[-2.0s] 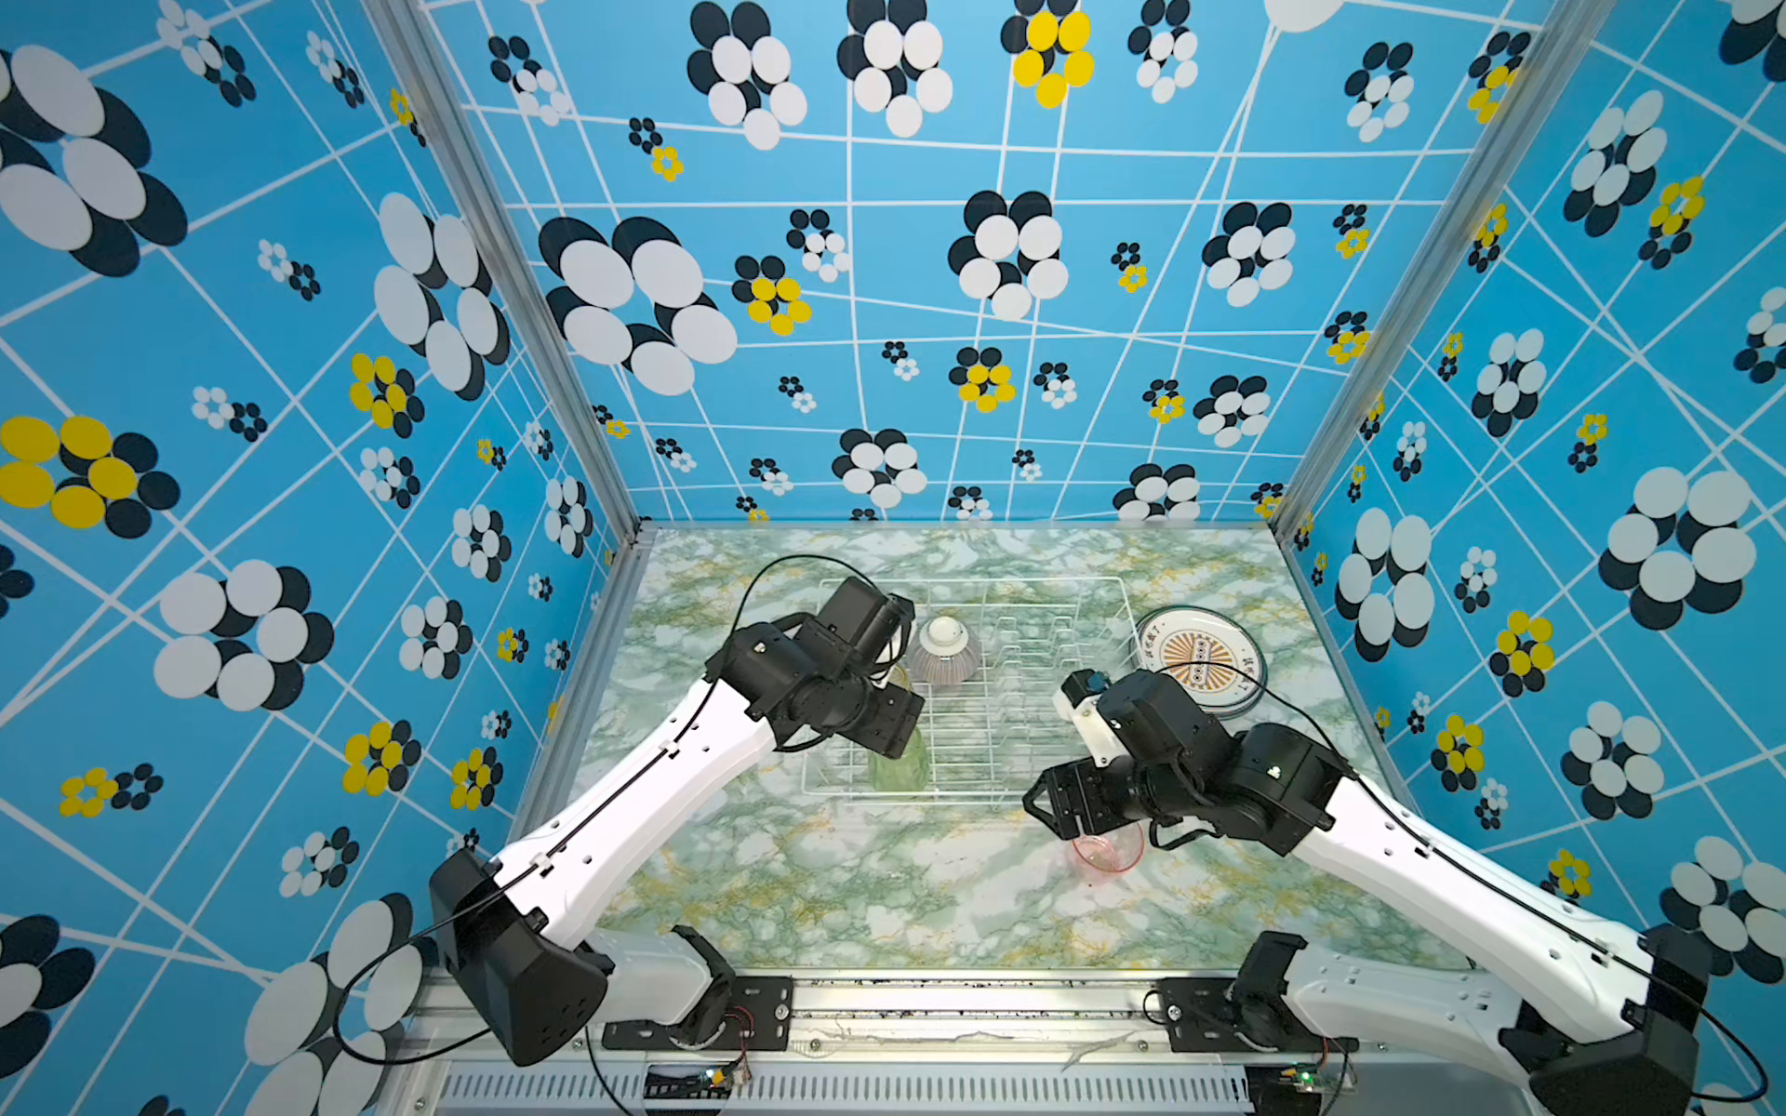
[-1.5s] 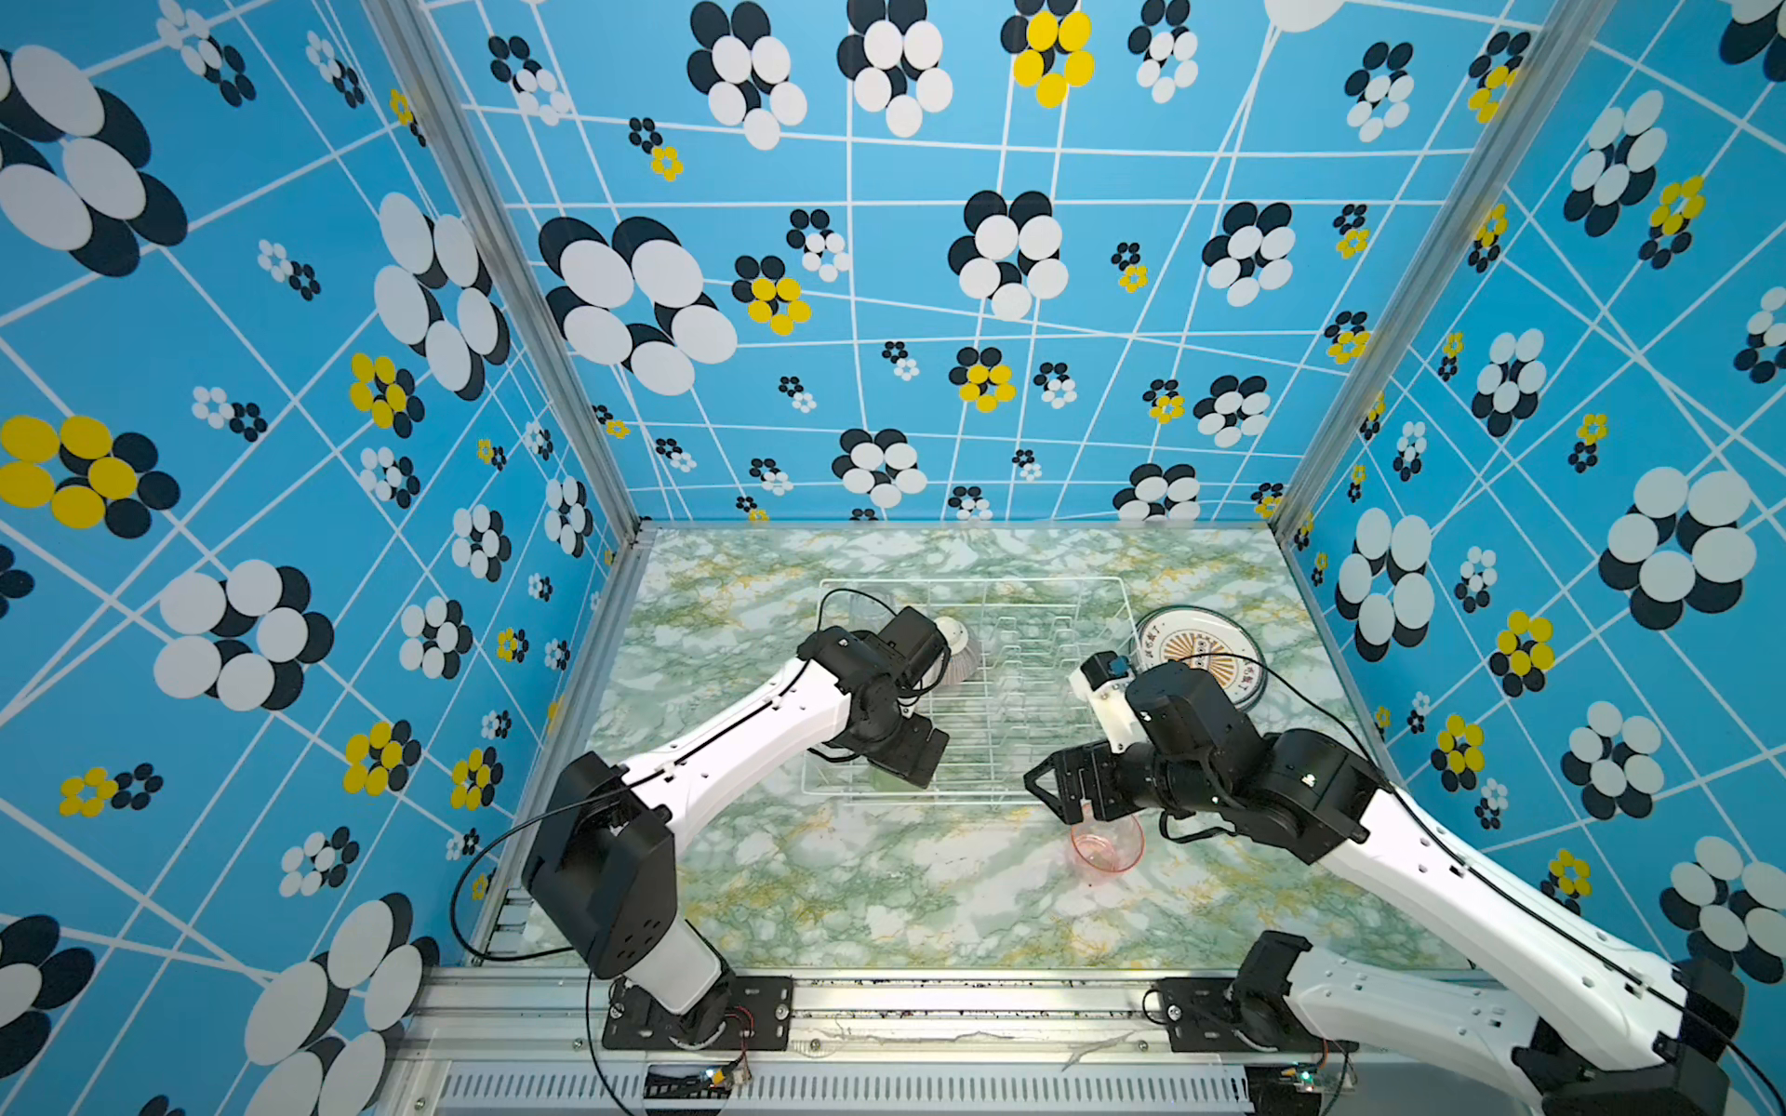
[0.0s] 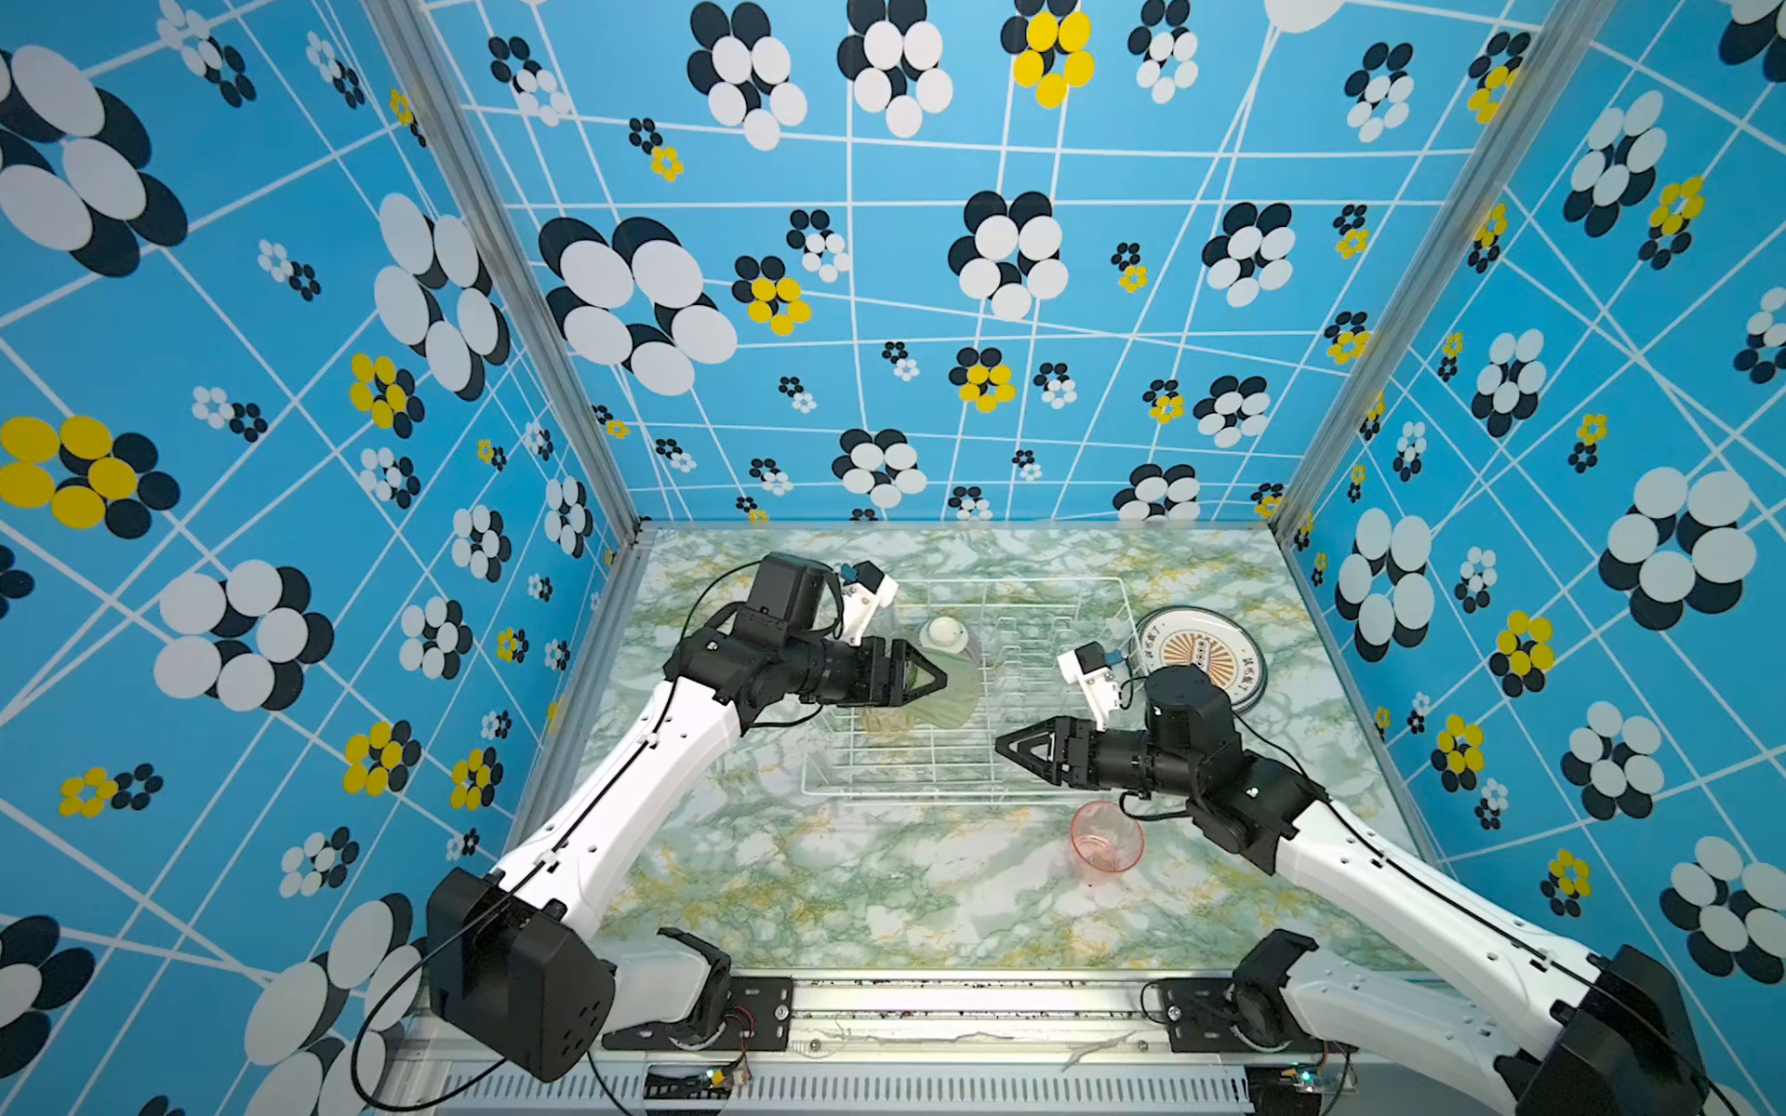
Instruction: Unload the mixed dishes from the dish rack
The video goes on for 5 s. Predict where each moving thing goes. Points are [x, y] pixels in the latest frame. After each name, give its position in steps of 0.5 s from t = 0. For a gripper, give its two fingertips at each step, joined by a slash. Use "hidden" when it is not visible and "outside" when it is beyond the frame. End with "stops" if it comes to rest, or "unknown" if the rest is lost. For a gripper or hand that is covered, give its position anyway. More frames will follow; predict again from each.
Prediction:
green translucent cup: [918, 697] [966, 664] [972, 662] [987, 667] [1011, 714] [1013, 834] hidden hidden hidden [1019, 834] [1019, 834]
robot's left gripper: [905, 683]/[943, 680] [943, 667]/[967, 655] [959, 661]/[977, 646] [965, 658]/[982, 640] [900, 610]/[943, 607] [821, 633]/[890, 638] [821, 641]/[886, 649] [824, 648]/[891, 658] [820, 657]/[888, 670] [831, 677]/[899, 701] [847, 676]/[911, 699]
robot's right gripper: [997, 745]/[1018, 749] [989, 696]/[997, 697] [985, 670]/[988, 670] [982, 660]/[982, 660] [1013, 713]/[1014, 713] [1010, 876]/[1013, 873] [1013, 883]/[1015, 880] [1007, 872]/[1009, 869] [999, 872]/[1009, 859] [978, 850]/[1012, 809] [1016, 796]/[1060, 760]

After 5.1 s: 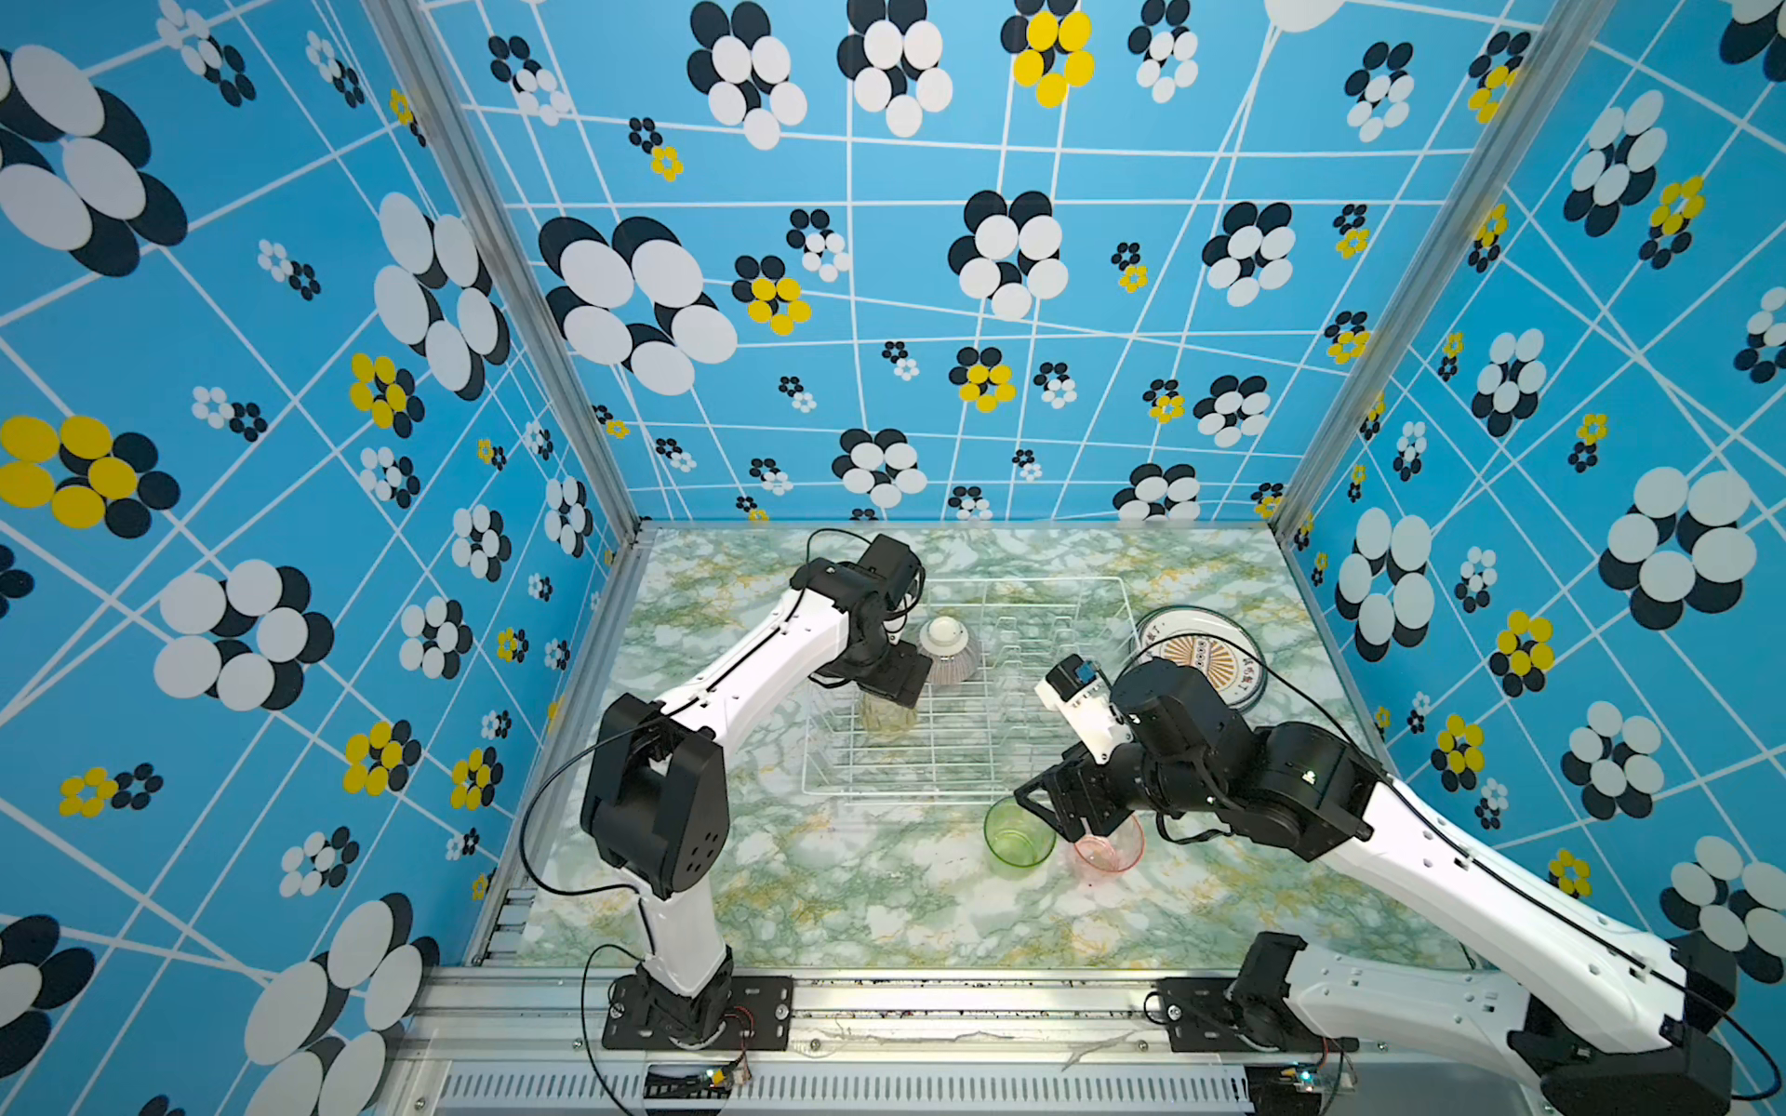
yellow translucent cup: [887, 700] [887, 700] [887, 700] [890, 698] [927, 663] [940, 657] [954, 651] [959, 643] [967, 639] hidden hidden
robot's left gripper: [852, 674]/[912, 697] [858, 682]/[915, 704] [866, 683]/[911, 701] [864, 684]/[909, 695] [893, 652]/[930, 648] [927, 645]/[950, 633] [941, 637]/[956, 621] [948, 625]/[958, 609] [922, 620]/[942, 607] [830, 617]/[877, 611] [812, 625]/[865, 622]
robot's right gripper: [1019, 796]/[1063, 761] [1030, 784]/[1079, 752] [1034, 774]/[1084, 746] [1018, 763]/[1064, 743] [987, 710]/[1008, 707] [984, 665]/[993, 666] [969, 640]/[972, 640] [963, 622]/[963, 622] [965, 634]/[966, 634] [937, 785]/[939, 782] [922, 881]/[924, 877]

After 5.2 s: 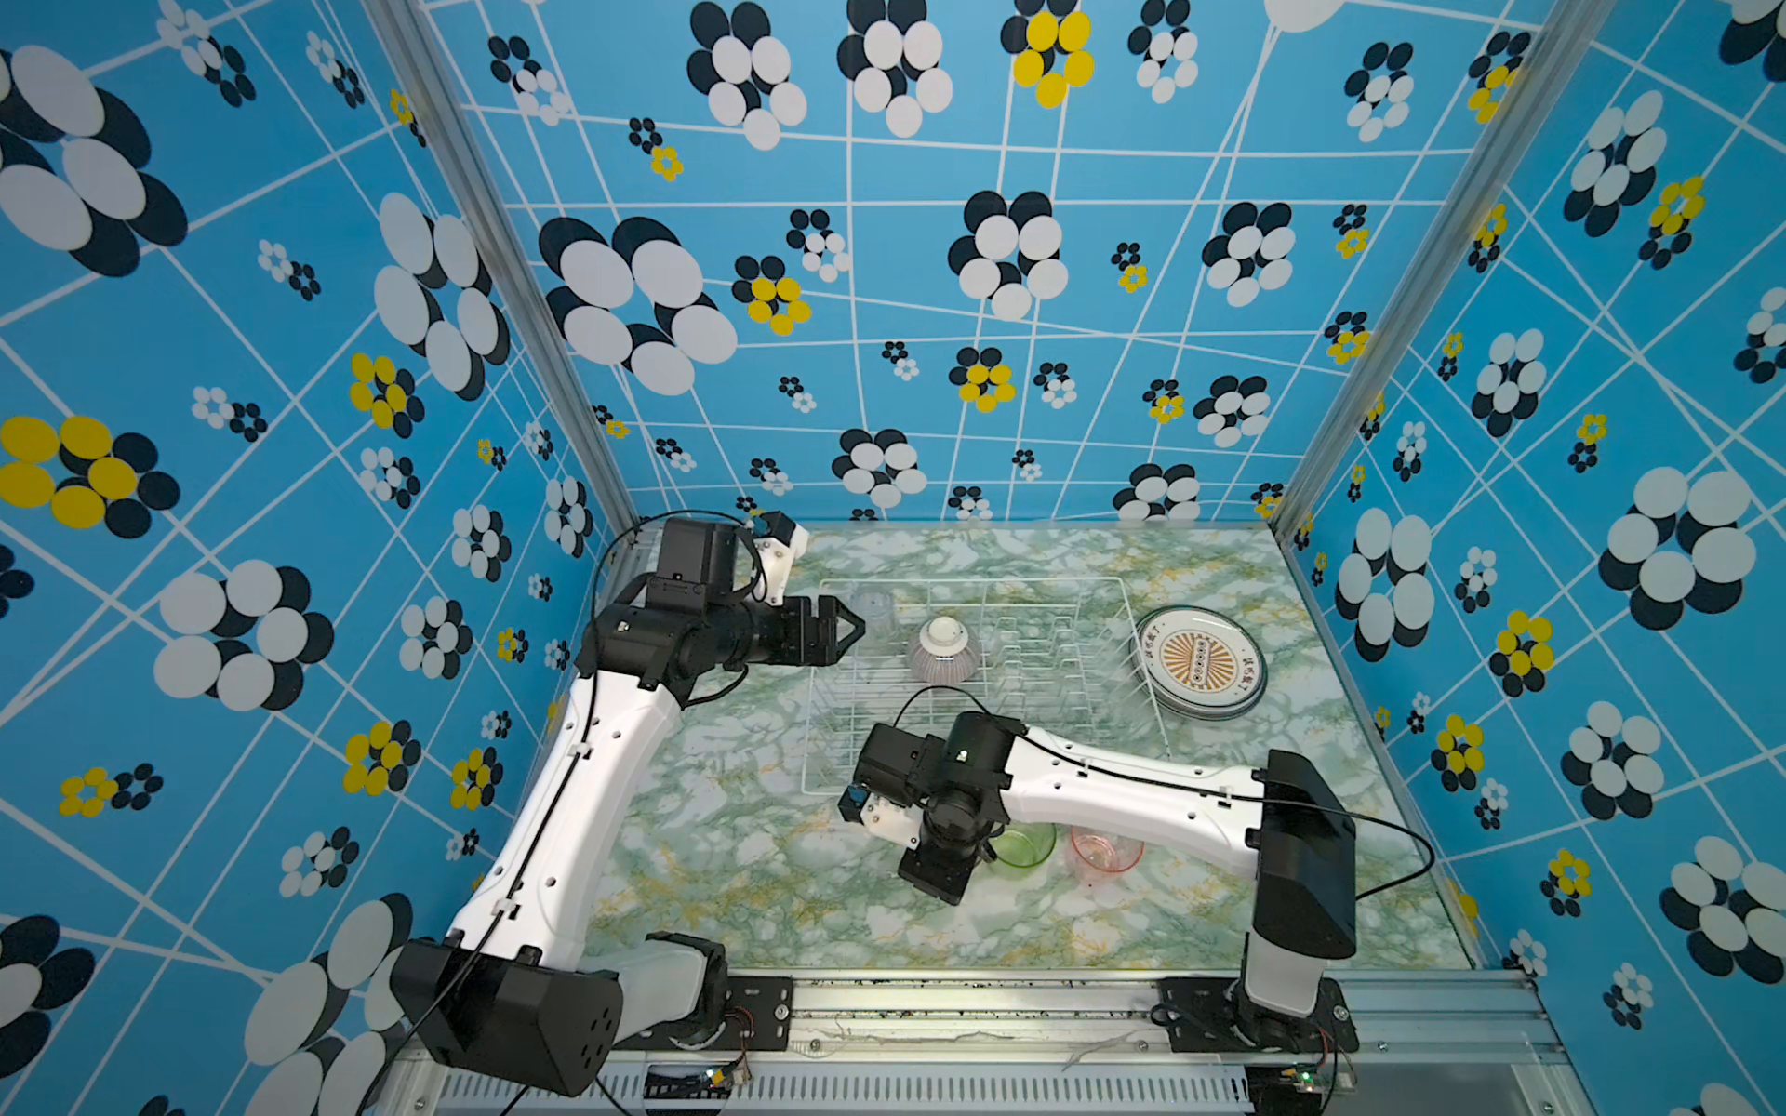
clear cup: [874, 614] [874, 614] [874, 614] [874, 614] [874, 614] [874, 614] [874, 614] [874, 614] [874, 621] [886, 638] [908, 635]
robot's left gripper: [807, 627]/[862, 627] [805, 635]/[863, 638] [811, 639]/[871, 644] [812, 650]/[872, 658] [820, 640]/[879, 651] [839, 614]/[894, 626] [847, 607]/[899, 620] [856, 608]/[897, 618] [858, 613]/[899, 623] [851, 628]/[894, 634] [888, 633]/[918, 623]
robot's right gripper: [930, 885]/[932, 881] [935, 881]/[937, 877] [933, 878]/[934, 874] [929, 887]/[939, 858] [957, 764]/[991, 726] [998, 747]/[1039, 719] [1008, 741]/[1051, 715] [1014, 737]/[1057, 712] [1007, 733]/[1049, 708] [970, 728]/[1001, 720] [946, 686]/[958, 691]

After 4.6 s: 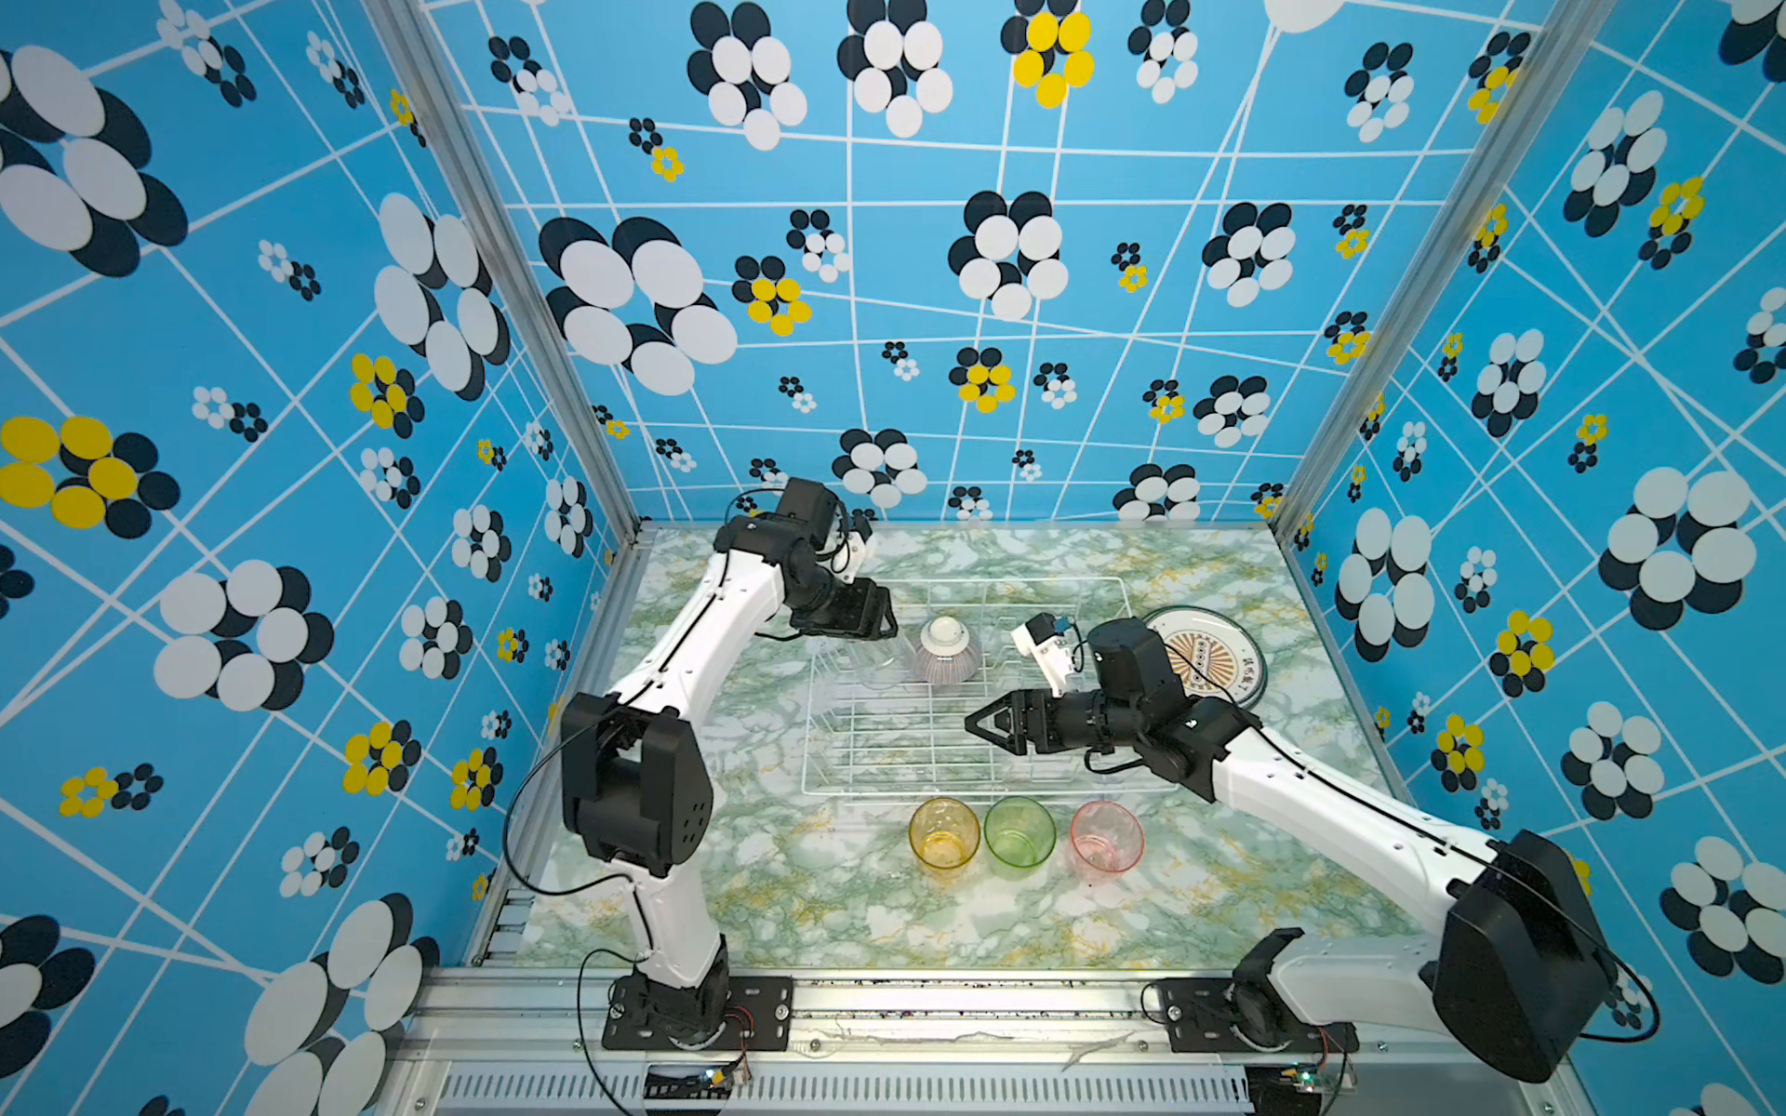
clear cup: [890, 642] [913, 634] [929, 628] [920, 628] [861, 675] hidden [946, 756] [949, 748] [953, 736] [960, 721] hidden
robot's left gripper: [852, 628]/[894, 631] [895, 634]/[922, 622] [921, 626]/[940, 611] [918, 618]/[935, 602] [864, 605]/[892, 611] [768, 626]/[816, 619] [759, 625]/[802, 617] [831, 657]/[871, 658] [858, 671]/[895, 670] [888, 695]/[922, 693] [908, 687]/[948, 700]
robot's right gripper: [967, 723]/[994, 721] [944, 676]/[954, 680] [940, 629]/[944, 631] [932, 627]/[933, 626] [892, 698]/[896, 691] [873, 883]/[874, 882] [912, 765]/[918, 755] [953, 710]/[985, 690] [952, 704]/[992, 684] [963, 651]/[997, 641] [1006, 661]/[1042, 653]

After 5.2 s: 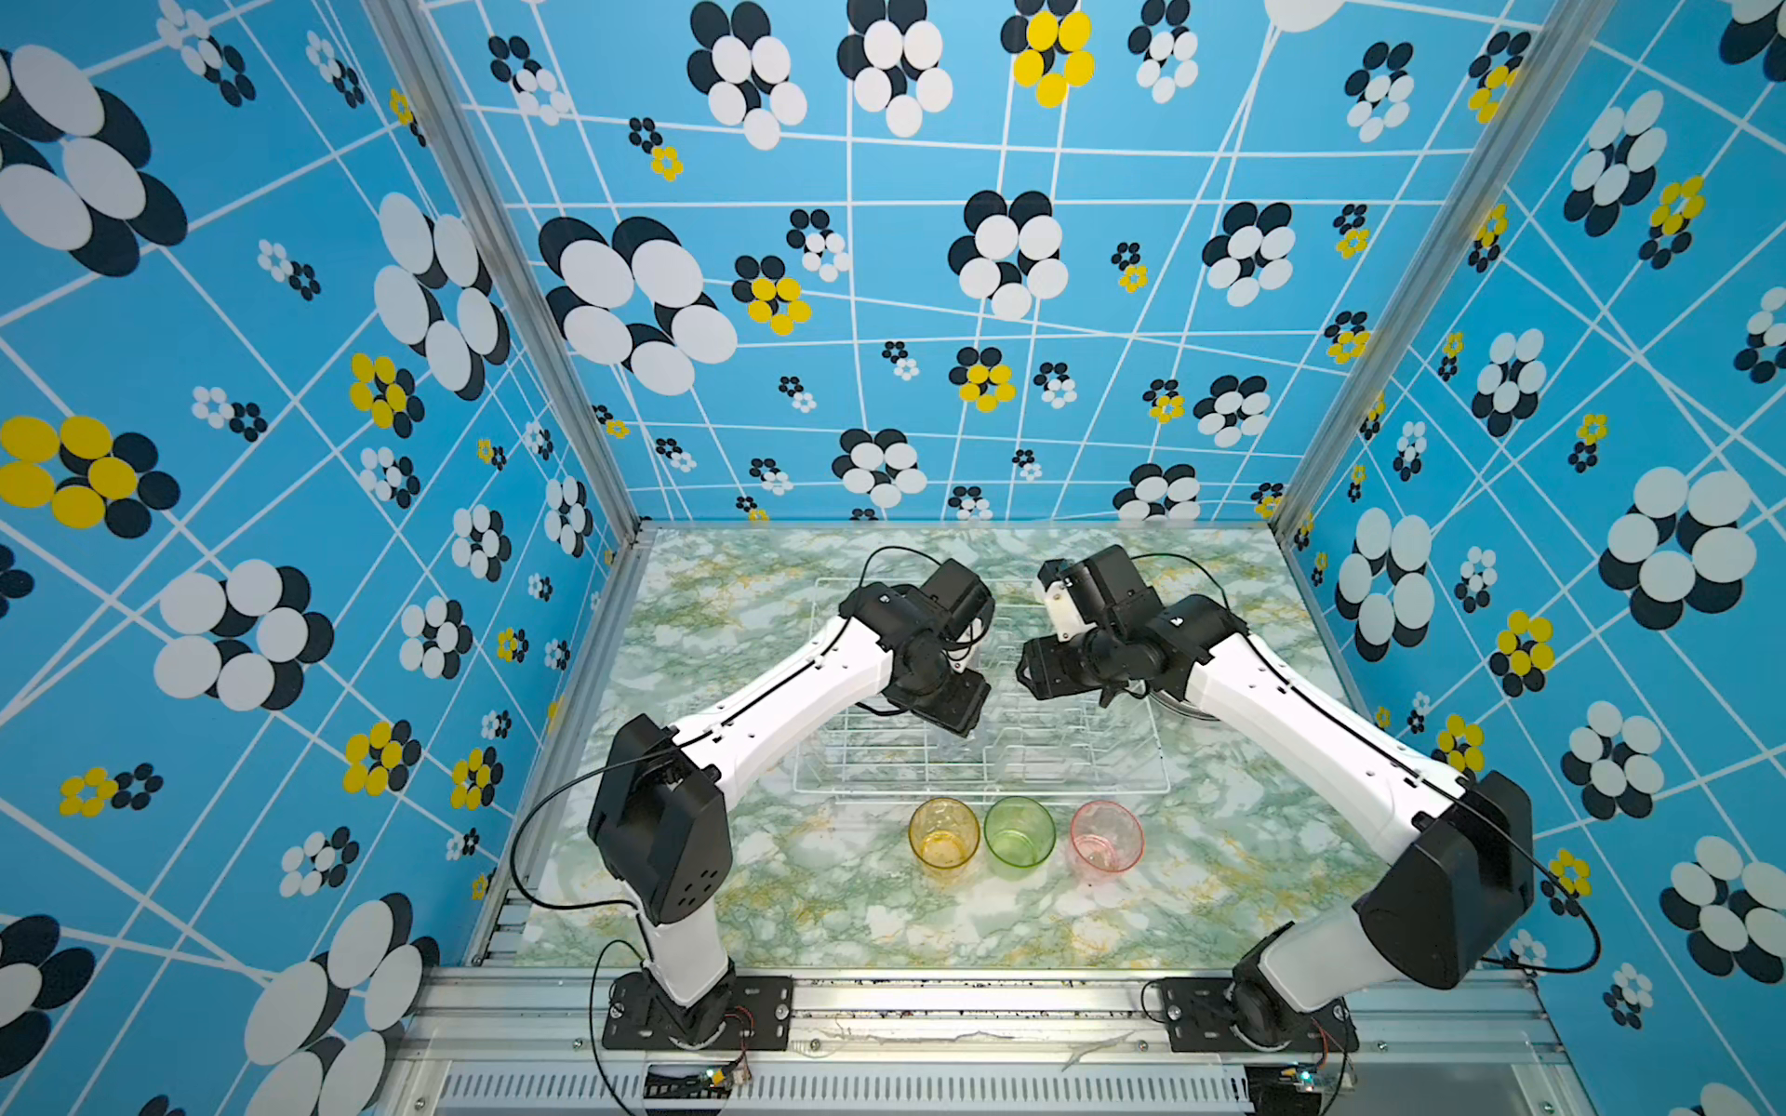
robot's left gripper: [932, 704]/[973, 723] [947, 723]/[985, 744] [920, 722]/[951, 742] [877, 704]/[909, 721] [857, 701]/[891, 710] [864, 685]/[898, 684] [848, 680]/[881, 676] [838, 687]/[870, 682] stops
robot's right gripper: [1019, 674]/[1056, 667] [1047, 666]/[1083, 662] [1047, 663]/[1083, 660] [1039, 667]/[1074, 664] [979, 661]/[1000, 659] [934, 630]/[949, 626] [922, 648]/[935, 645] [914, 666]/[925, 664] [912, 647]/[923, 643] [893, 631]/[906, 627] [893, 654]/[905, 649]

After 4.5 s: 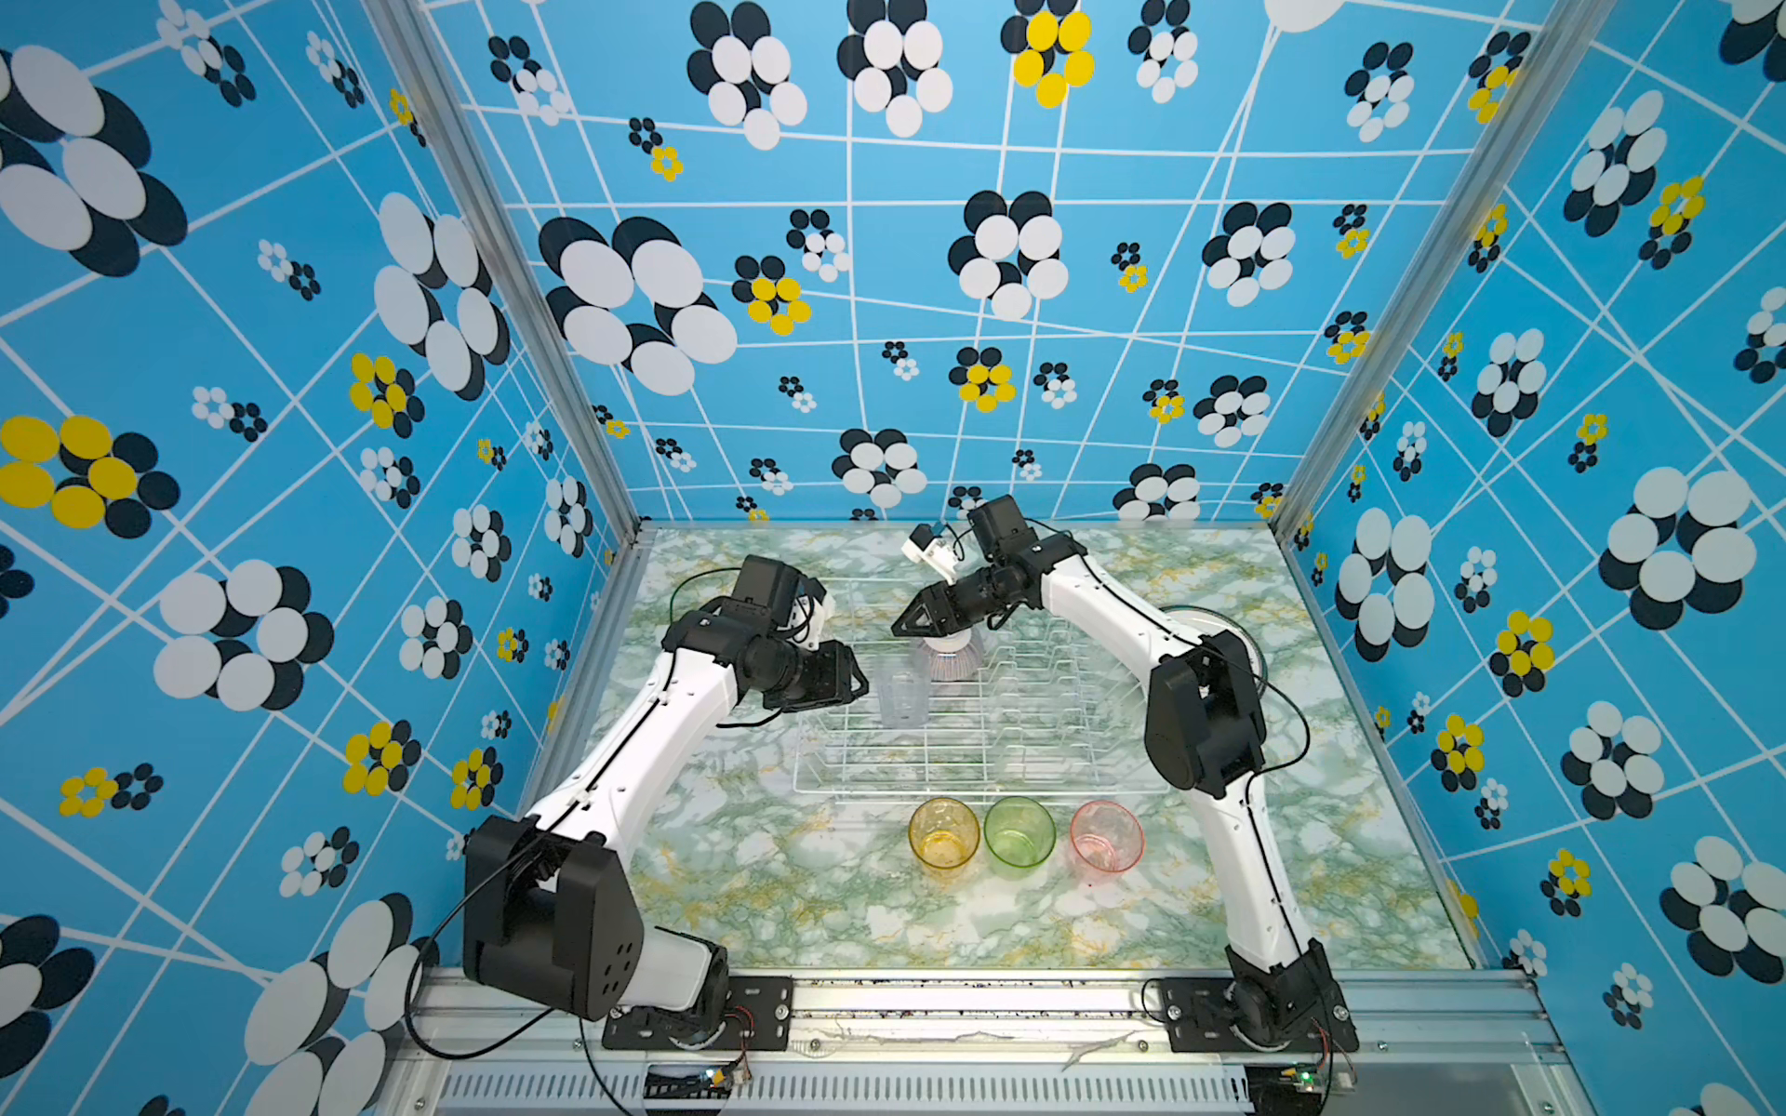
robot's left gripper: [834, 693]/[866, 688] [826, 692]/[858, 686] [818, 696]/[851, 689] [816, 700]/[848, 694] [817, 702]/[849, 695] [814, 700]/[846, 693] [807, 698]/[841, 691] [803, 699]/[836, 692] stops
robot's right gripper: [894, 630]/[907, 626] [893, 654]/[905, 649] [900, 674]/[908, 670] [901, 694]/[909, 687] [915, 728]/[926, 716] [911, 737]/[932, 713] [904, 698]/[941, 660] [902, 720]/[947, 680] [891, 727]/[936, 688] [900, 729]/[942, 694] [907, 721]/[945, 686]

